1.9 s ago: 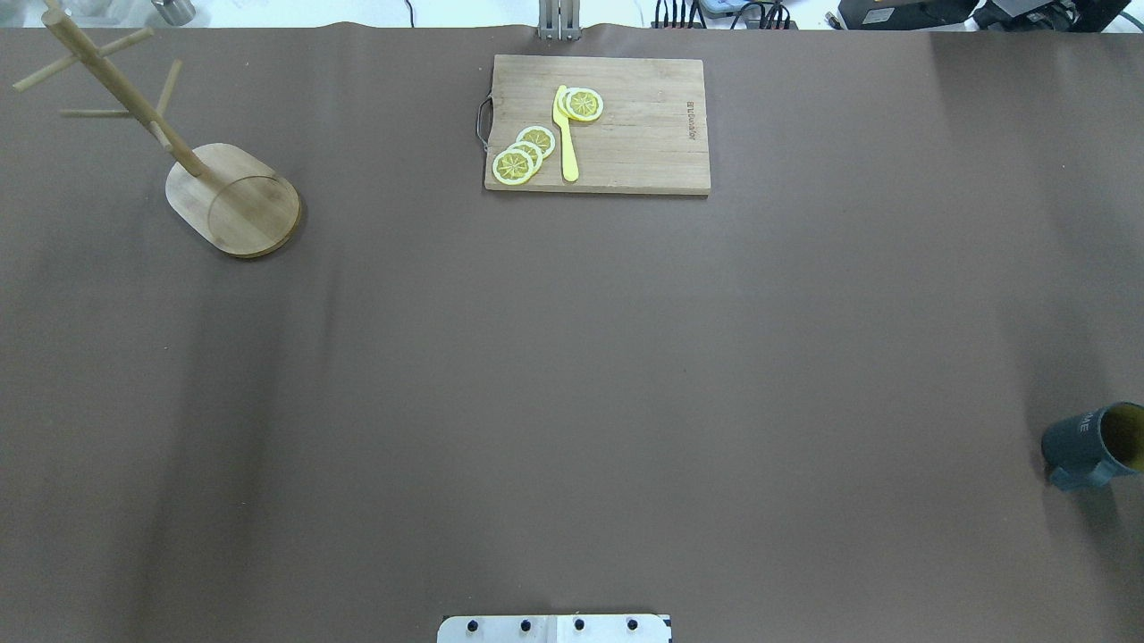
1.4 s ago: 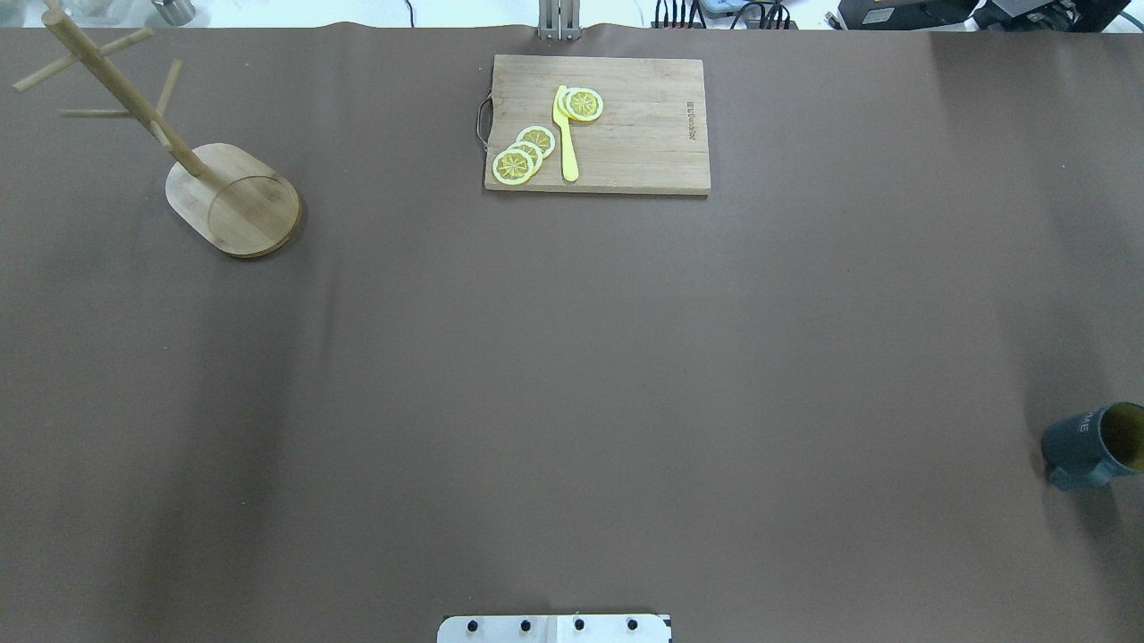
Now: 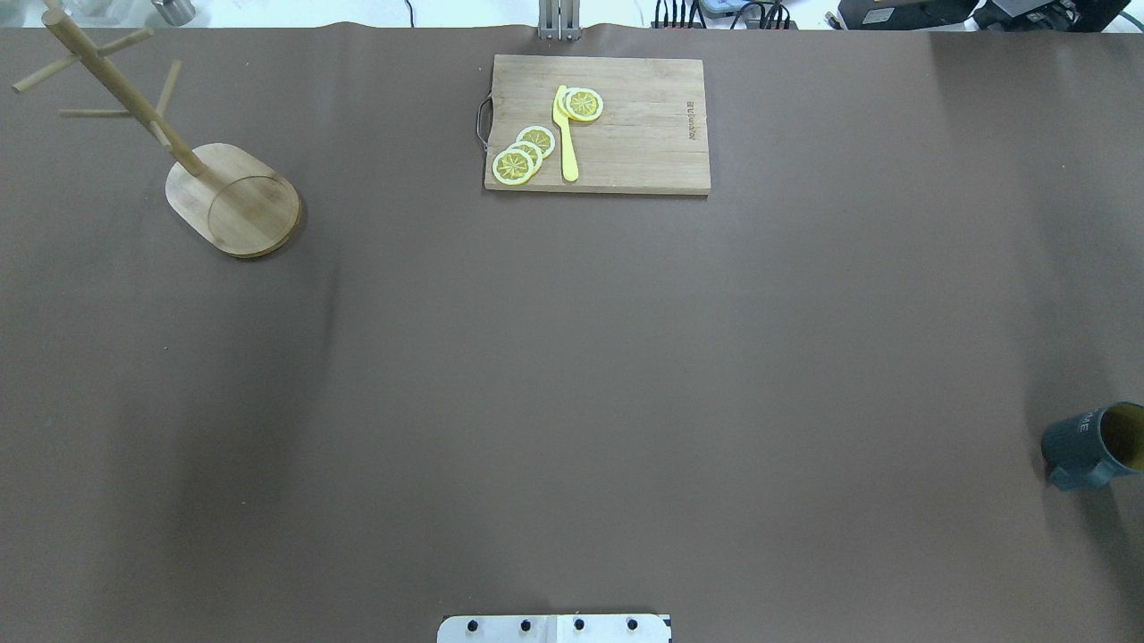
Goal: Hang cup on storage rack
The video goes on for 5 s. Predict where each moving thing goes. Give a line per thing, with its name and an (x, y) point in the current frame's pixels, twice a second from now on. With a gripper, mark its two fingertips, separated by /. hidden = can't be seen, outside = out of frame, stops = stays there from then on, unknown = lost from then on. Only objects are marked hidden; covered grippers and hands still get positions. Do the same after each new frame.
dark teal mug: (1096, 445) (1096, 445) (1096, 445) (1096, 445) (1096, 445) (1096, 445) (1095, 444) (1094, 441) (1098, 424) (1100, 404) (998, 348)
robot's right gripper: outside outside outside outside (1139, 431)/outside (1129, 427)/outside (1116, 421)/(1140, 402) (1124, 417)/(1136, 406) (1137, 406)/(1140, 404) outside (1105, 311)/(1108, 310)

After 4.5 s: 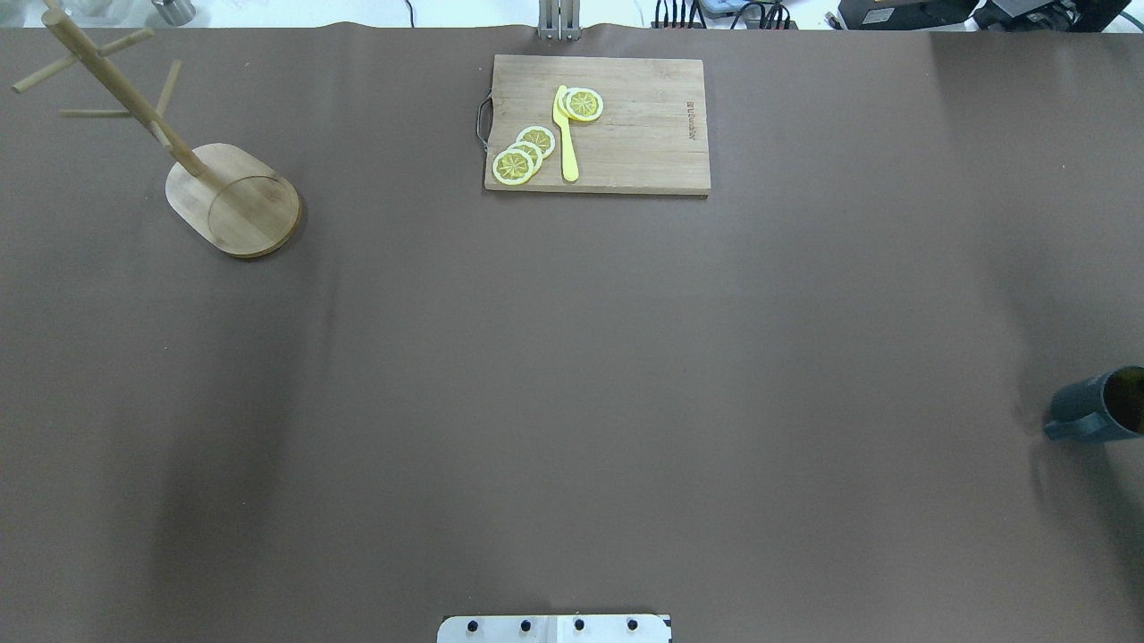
dark teal mug: (1103, 405) (1001, 349) (899, 293) (797, 238) (706, 263) (621, 287) (579, 297) (564, 305) (555, 315) stops
robot's right gripper: outside (1107, 313)/(1110, 312) (991, 232)/(995, 232) (836, 235)/(840, 235) (738, 264)/(742, 265) (655, 296)/(659, 297) (599, 305)/(602, 307) (586, 323)/(588, 325) (570, 332)/(574, 336) (553, 308)/(590, 336) (598, 259)/(667, 292)

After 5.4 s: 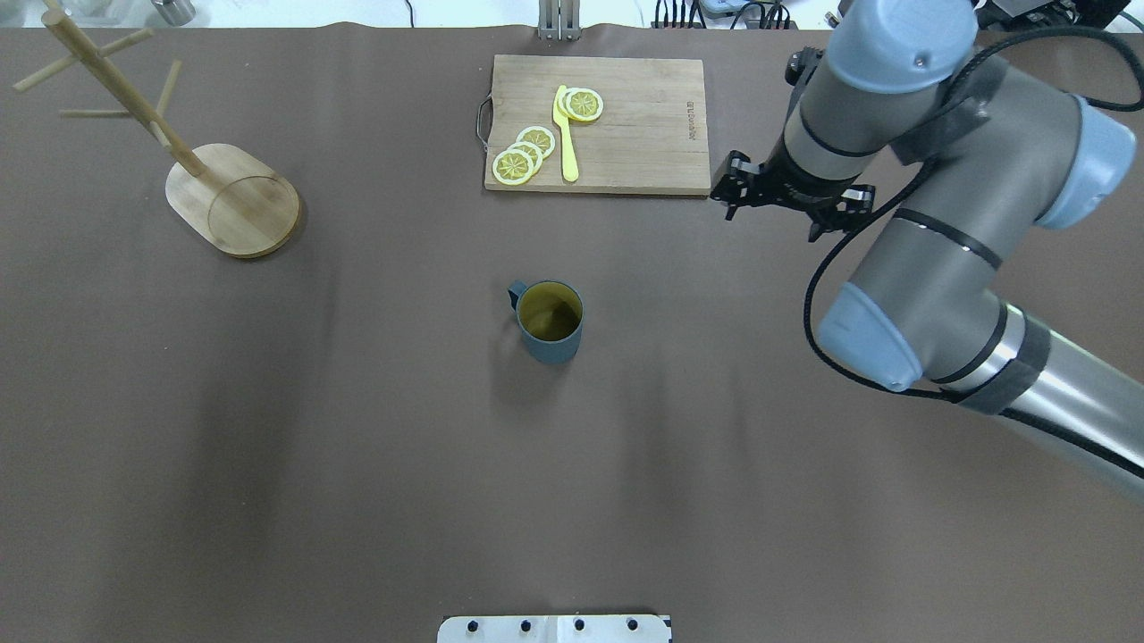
robot's left gripper: outside (29, 193)/(72, 234) (214, 204)/(253, 246) (353, 230)/(394, 272) (439, 282)/(479, 322) (467, 297)/(499, 328) (491, 297)/(513, 318) (499, 298)/(516, 314) (504, 297)/(520, 312) (512, 297)/(523, 307) (518, 294)/(527, 303)
robot's right gripper: (729, 216)/(804, 235) (895, 202)/(972, 207) (1100, 244)/outside outside outside stops

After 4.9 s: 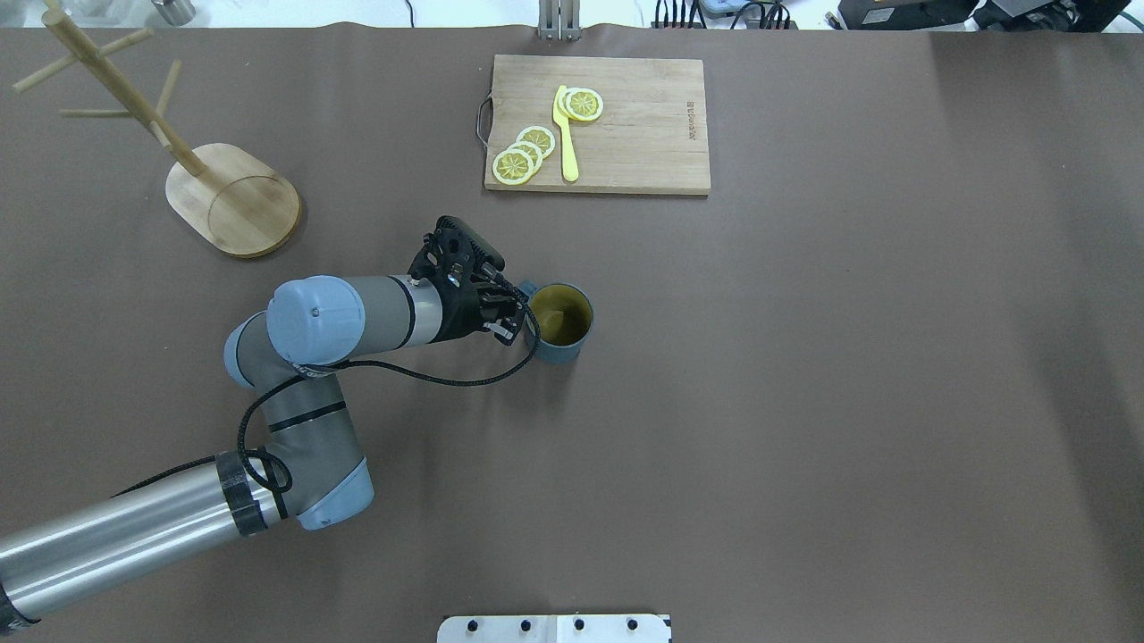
dark teal mug: (560, 323) (546, 285) (533, 246) (498, 192) (459, 135) (377, 112) (292, 92) (220, 41) (184, 21) (168, 26) (157, 35)
robot's left gripper: (518, 294)/(527, 303) (519, 289)/(521, 291) (510, 257)/(512, 257) (494, 235)/(496, 233) (480, 189)/(480, 186) (428, 148)/(427, 145) (345, 139)/(343, 136) (277, 84)/(274, 81) (244, 59)/(241, 56) (231, 62)/(228, 59) (220, 75)/(218, 72)

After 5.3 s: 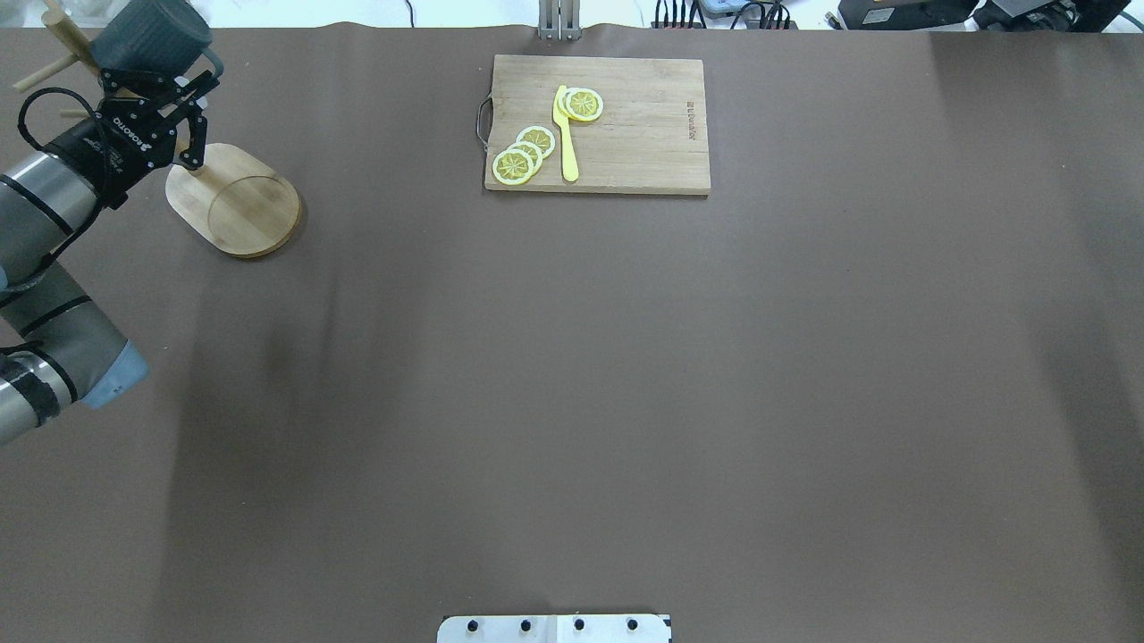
robot's left gripper: (216, 81)/(213, 78) (214, 84)/(211, 81) (228, 105)/(197, 72) (233, 135)/(176, 70) (219, 148)/(160, 79) (215, 143)/(151, 70) (221, 158)/(165, 89) (231, 166)/(211, 141) (198, 167)/(223, 186) (136, 151)/(183, 190) (49, 123)/(111, 173)

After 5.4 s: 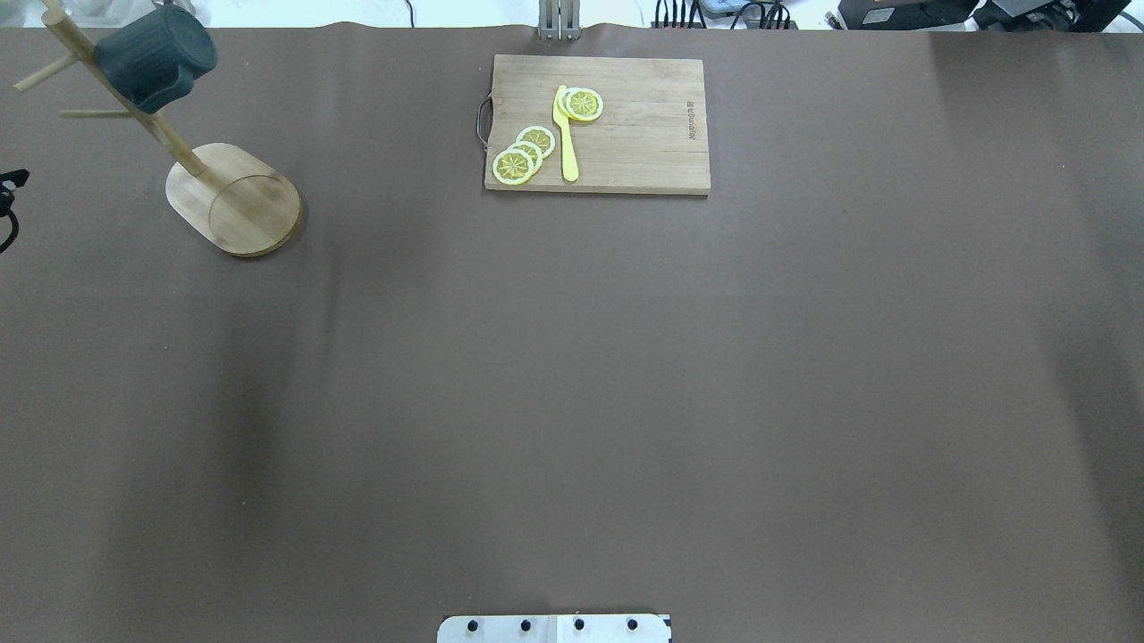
robot's left gripper: outside/(22, 176) outside outside outside outside stops

